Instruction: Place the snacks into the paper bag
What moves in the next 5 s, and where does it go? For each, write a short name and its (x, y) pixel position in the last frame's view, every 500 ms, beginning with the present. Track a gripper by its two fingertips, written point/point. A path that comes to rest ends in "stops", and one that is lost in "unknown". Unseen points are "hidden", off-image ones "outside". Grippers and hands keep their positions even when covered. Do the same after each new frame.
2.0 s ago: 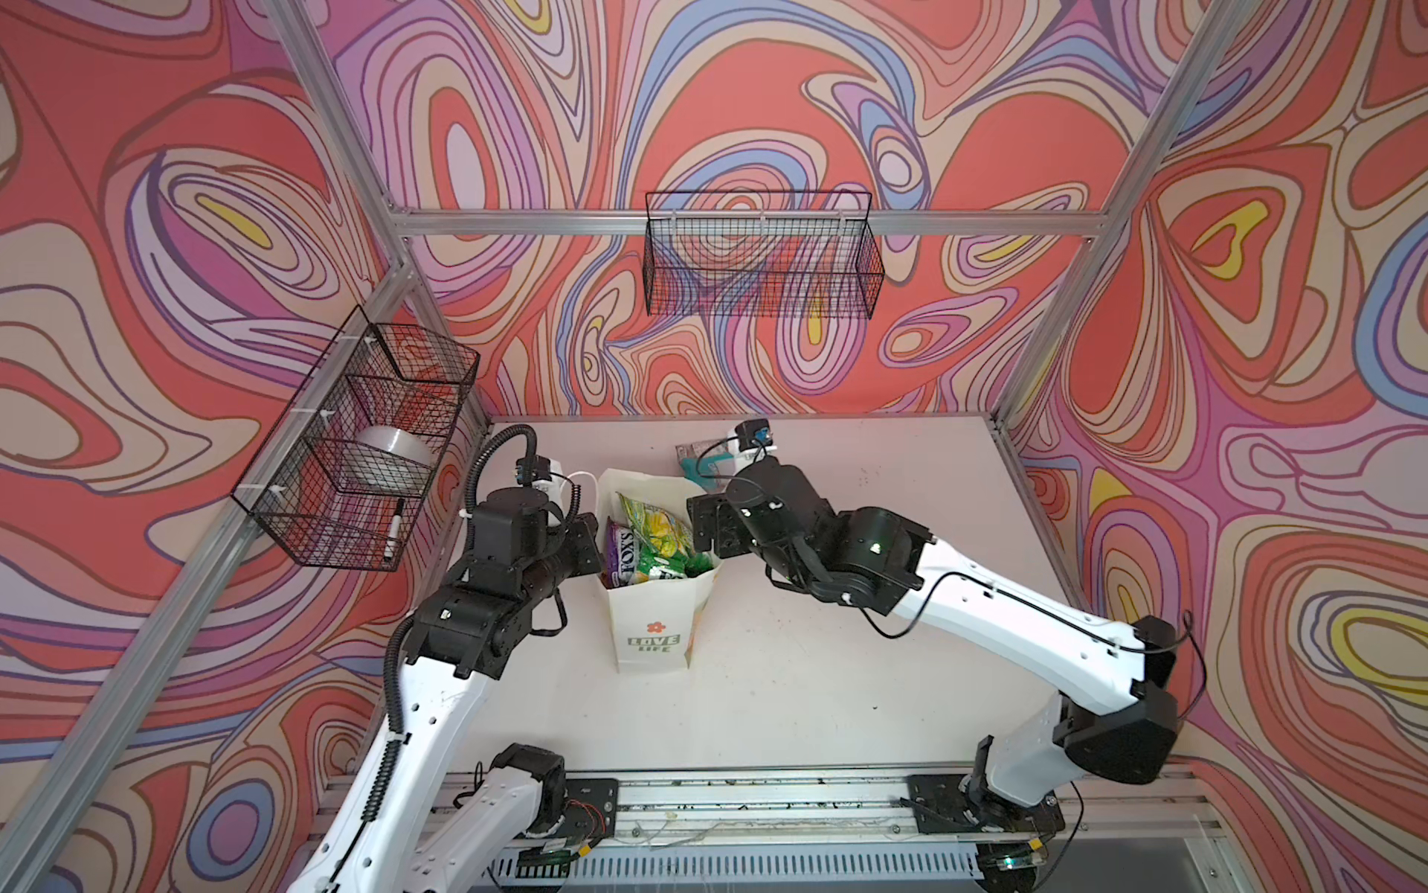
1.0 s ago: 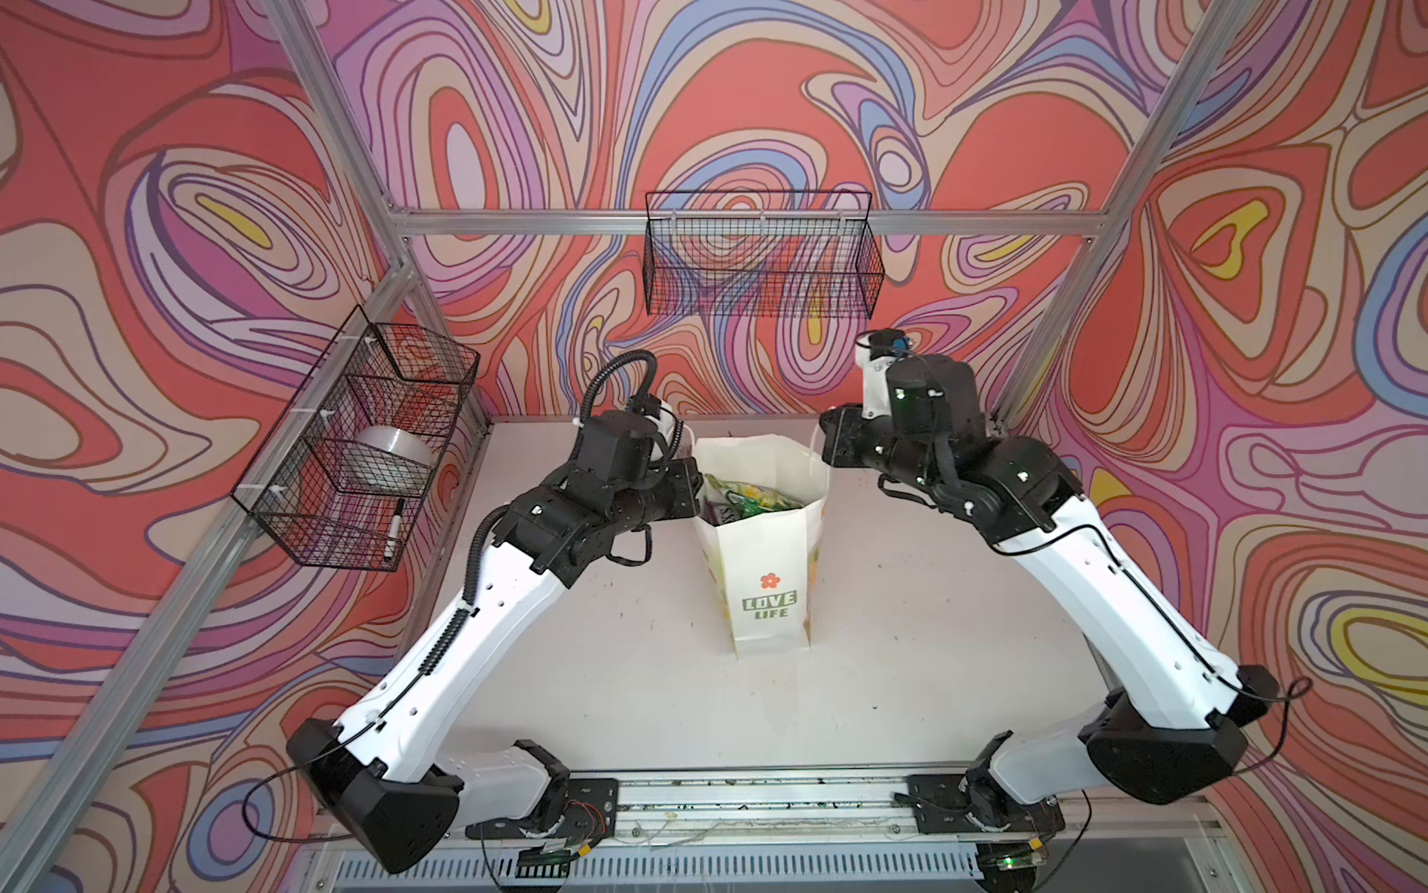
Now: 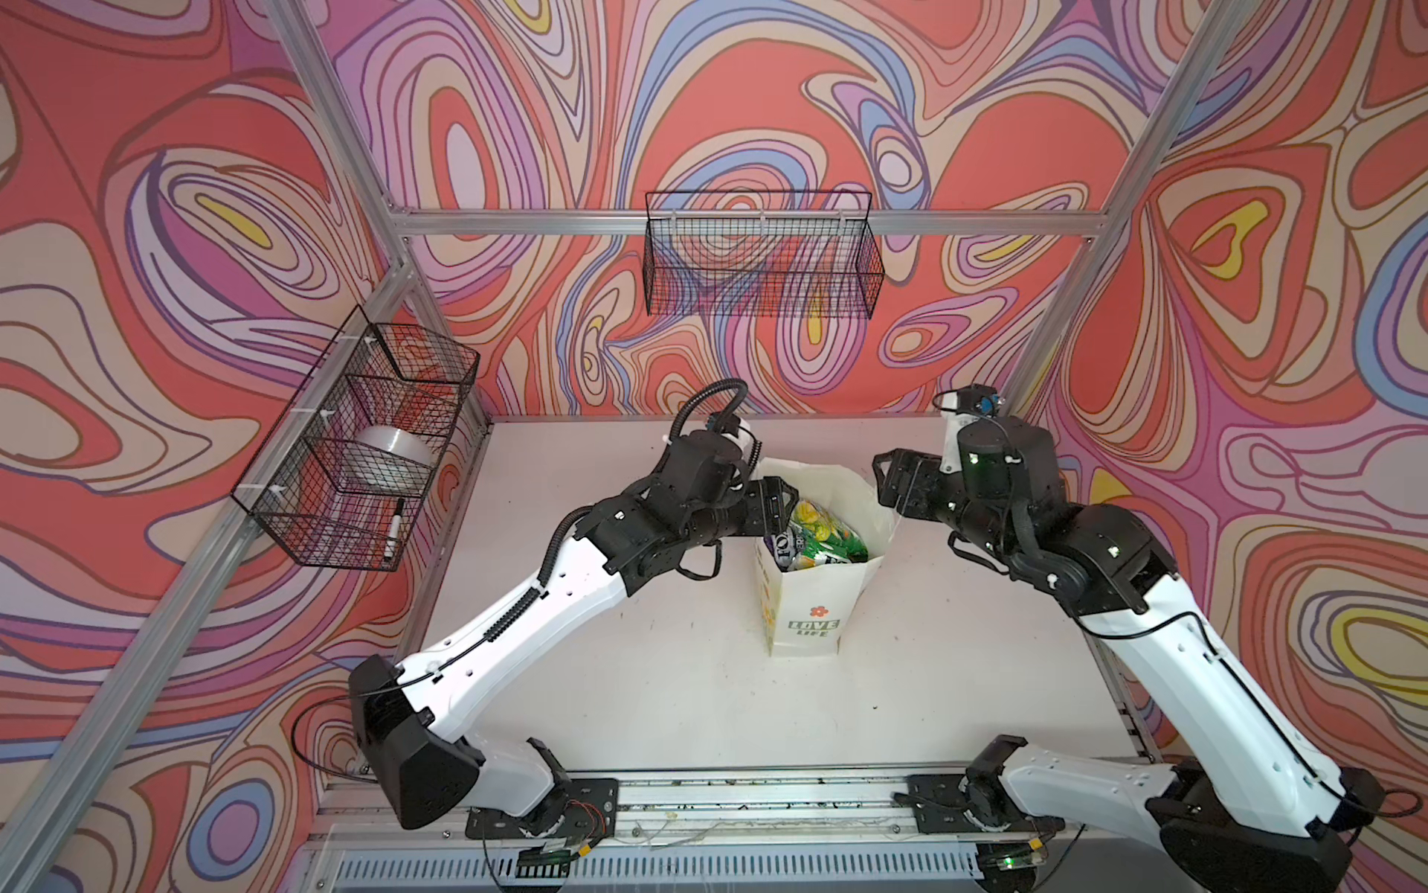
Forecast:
teal snack pouch: hidden (710, 462) (710, 462) (710, 462) (710, 462) (710, 462) (710, 461) (697, 451) (678, 438) (672, 407) (737, 413)
robot's left gripper: (751, 497)/(796, 496) (692, 481)/(756, 487) (622, 494)/(687, 489) (634, 506)/(693, 497) (649, 503)/(695, 486) (674, 480)/(708, 465) (691, 478)/(703, 472) (691, 466)/(693, 465) (668, 436)/(670, 434) (624, 401)/(626, 400) (734, 429)/(737, 430)
robot's right gripper: (876, 460)/(930, 469) (930, 469)/(1000, 493) (882, 544)/(932, 565) (884, 543)/(884, 543) stops

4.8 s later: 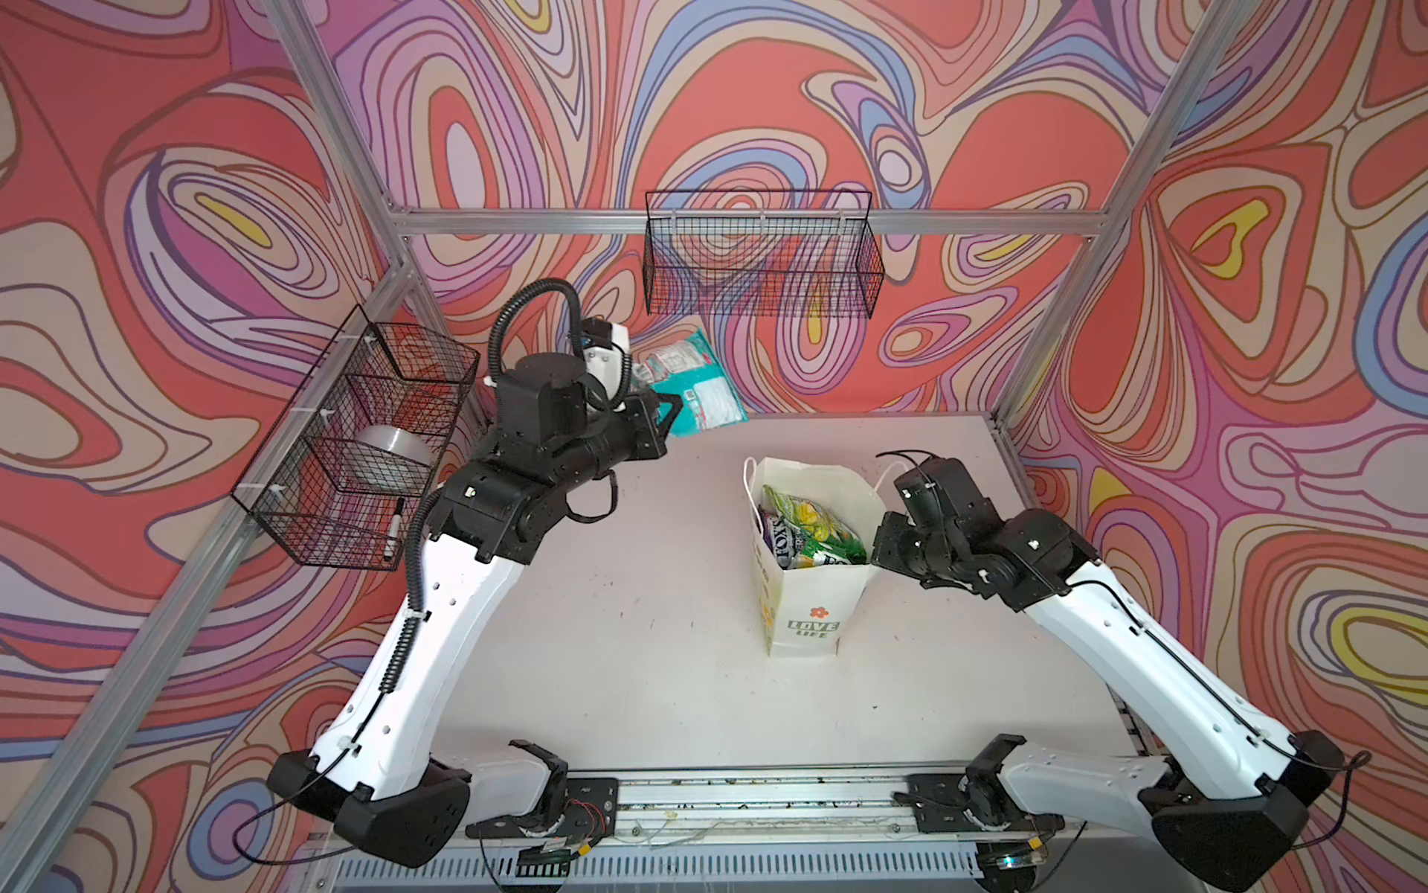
teal snack pouch: (689, 384) (808, 455) (822, 506) (830, 530) (831, 533) (828, 532) (828, 535) (828, 538) (827, 537) (823, 533) (820, 528)
robot's left gripper: (673, 403)/(676, 402) (787, 464)/(790, 466) (814, 511)/(816, 513) (813, 525)/(816, 527) (795, 520)/(812, 536) (805, 481)/(829, 497) (825, 529)/(828, 531) (826, 545)/(828, 547) (827, 537)/(843, 545) (782, 458)/(831, 472) (706, 471)/(766, 481)
robot's right gripper: (883, 545)/(883, 545) (881, 544)/(881, 544) (879, 544)/(879, 544) (878, 543)/(878, 543) (878, 540)/(878, 540) (878, 540)/(878, 540) (878, 539)/(878, 539) (874, 521)/(874, 521) (871, 505)/(875, 507) (886, 464)/(941, 481) (867, 484)/(923, 498)

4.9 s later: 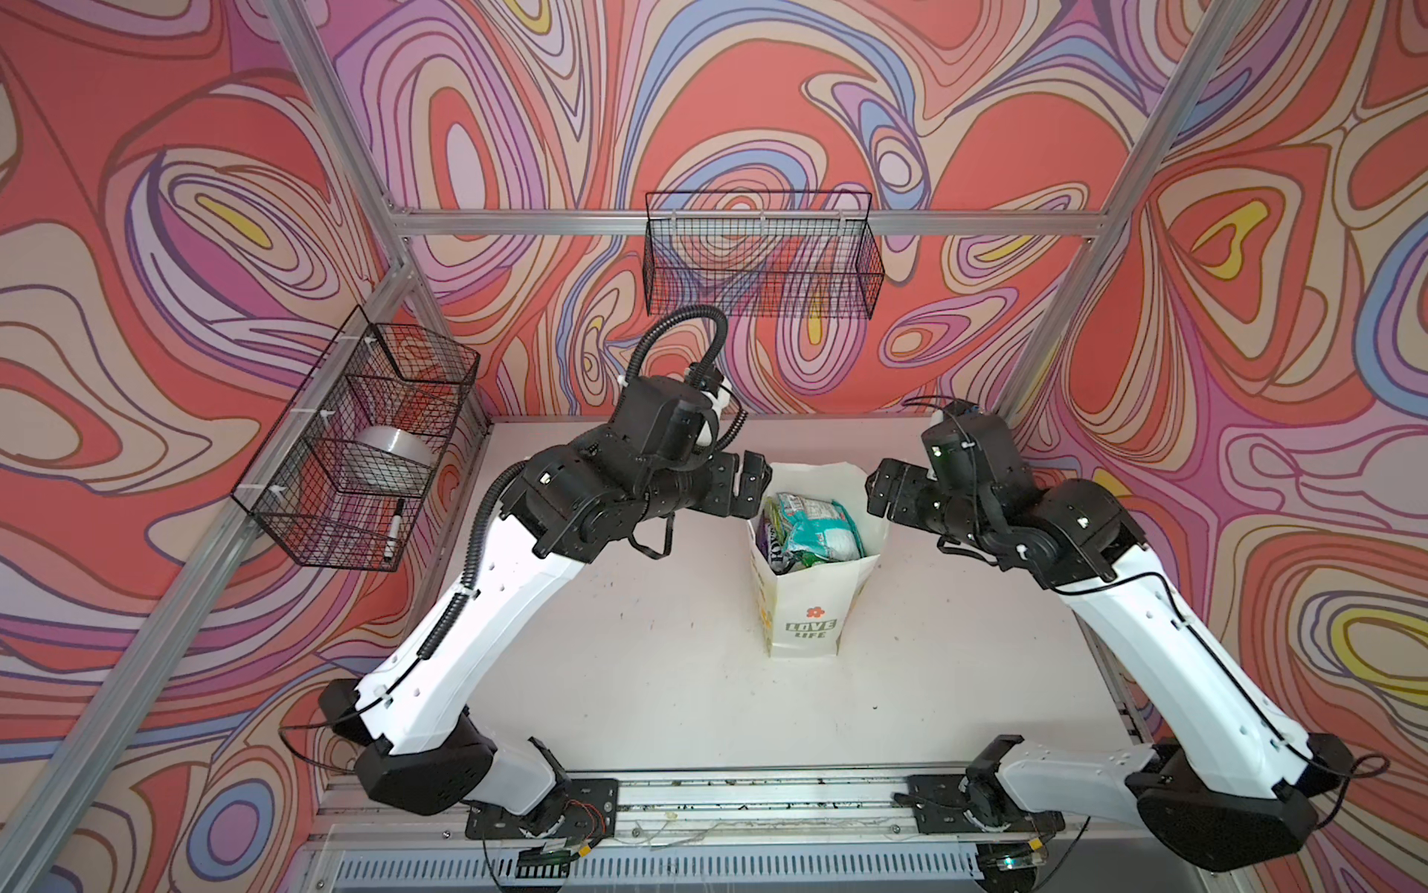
white paper bag: (814, 558) (811, 547) (786, 533) (771, 542) (761, 547) stops
teal snack pouch: (821, 531) (818, 518) (792, 503) (775, 513) (761, 518) stops
green and yellow snack packet: (810, 538) (807, 526) (781, 512) (764, 522) (752, 527) stops
purple snack packet: (779, 551) (777, 541) (751, 528) (736, 536) (723, 540) stops
robot's left gripper: (702, 460)/(767, 474) (771, 482)/(775, 482) (759, 457)/(760, 457) (728, 477)/(729, 477) (706, 457)/(753, 458) (621, 463)/(692, 465) (539, 516)/(606, 497) (508, 540)/(564, 515) (520, 524)/(574, 510) (524, 548)/(579, 540) (529, 547)/(584, 539)
robot's right gripper: (870, 482)/(929, 497) (864, 479)/(864, 479) (827, 438)/(827, 438) (806, 452)/(806, 452) (805, 426)/(859, 442) (894, 409)/(956, 430) (893, 464)/(959, 476) (915, 500)/(974, 514) (924, 514)/(979, 530) (920, 510)/(974, 523) (912, 514)/(965, 524)

